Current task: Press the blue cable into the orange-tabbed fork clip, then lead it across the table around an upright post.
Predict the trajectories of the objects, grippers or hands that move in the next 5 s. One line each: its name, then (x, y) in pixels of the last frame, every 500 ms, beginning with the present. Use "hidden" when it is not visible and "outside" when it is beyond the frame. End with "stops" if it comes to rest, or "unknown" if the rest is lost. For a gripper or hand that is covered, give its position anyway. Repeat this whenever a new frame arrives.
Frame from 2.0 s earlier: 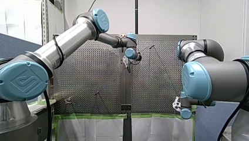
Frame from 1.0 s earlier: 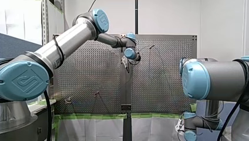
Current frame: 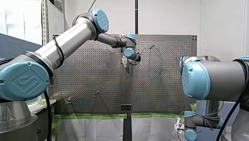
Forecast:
robot's left gripper: (139, 58) (139, 58) (141, 53) (144, 49) (147, 55) (146, 49) (147, 35) (146, 34) (148, 41) stops
robot's right gripper: (189, 129) (188, 126) (188, 126) (187, 126) (187, 126) (187, 126) (186, 126) stops

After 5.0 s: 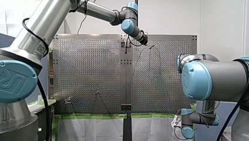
robot's left gripper: (147, 41) (145, 41) (142, 41) (139, 41) (135, 41) (134, 41) (137, 40) (136, 41) (136, 41) (136, 38) (138, 38)

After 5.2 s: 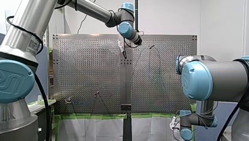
robot's left gripper: (139, 41) (142, 47) (140, 53) (138, 60) (136, 65) (133, 71) (128, 76) (119, 83) (113, 85) stops

